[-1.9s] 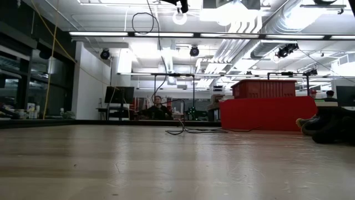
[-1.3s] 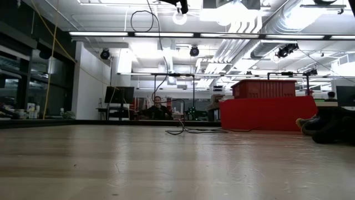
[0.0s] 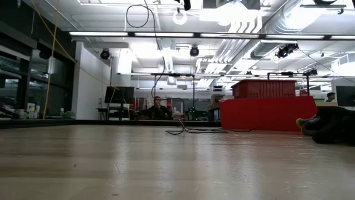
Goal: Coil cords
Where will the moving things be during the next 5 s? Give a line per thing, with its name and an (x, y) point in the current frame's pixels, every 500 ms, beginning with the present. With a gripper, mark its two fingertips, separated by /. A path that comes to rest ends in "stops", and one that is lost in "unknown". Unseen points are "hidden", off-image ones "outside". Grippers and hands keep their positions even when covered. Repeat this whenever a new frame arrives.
black cord: (159, 78) (157, 79) (154, 78) (156, 81) (160, 82) (161, 82) (162, 82) (163, 82) (163, 82) (166, 82) (171, 83)
robot's right gripper: outside outside/(159, 1) outside outside outside/(165, 2) outside outside (164, 3)/(165, 10) (183, 23)/(184, 29) outside/(179, 4) outside

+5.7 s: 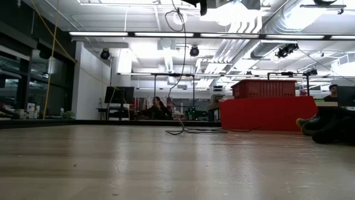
black cord: (177, 83) (172, 82) (175, 82) (174, 82) (172, 82) (169, 80) (166, 78) (154, 80) (151, 86) (156, 88) (160, 87)

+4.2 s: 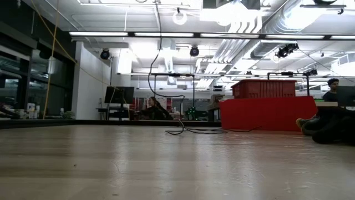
black cord: (151, 88) (159, 88) (159, 86) (141, 99) (133, 110) (148, 95) (147, 99) (139, 93) (132, 94) (135, 96) (138, 97)

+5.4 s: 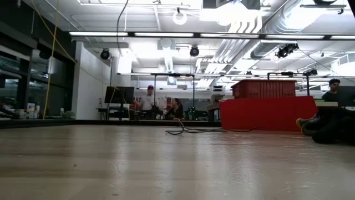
black cord: (140, 98) (138, 97) (136, 97) (138, 96) (145, 96) (148, 96) (151, 95) (151, 95) (155, 94) (155, 93) (164, 93)

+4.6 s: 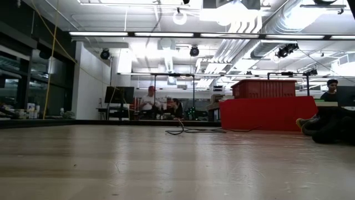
black cord: (155, 93) (166, 93) (155, 96) (155, 92) (156, 89) (157, 86) (159, 84) (160, 82) (155, 89) (141, 99) (132, 99)

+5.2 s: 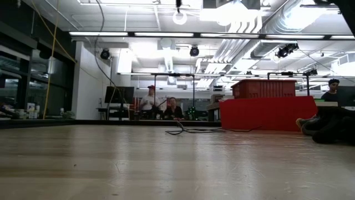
black cord: (131, 98) (128, 94) (129, 92) (144, 99) (149, 97) (148, 94) (145, 93) (145, 95) (152, 93) (160, 91) (166, 88)
robot's right gripper: outside (172, 10)/(173, 16) (178, 44)/(178, 49) (151, 10)/(151, 17) (163, 6)/(163, 13) (155, 3)/(157, 9) outside (159, 7)/(161, 13) (154, 9)/(156, 14) outside (183, 9)/(183, 9)

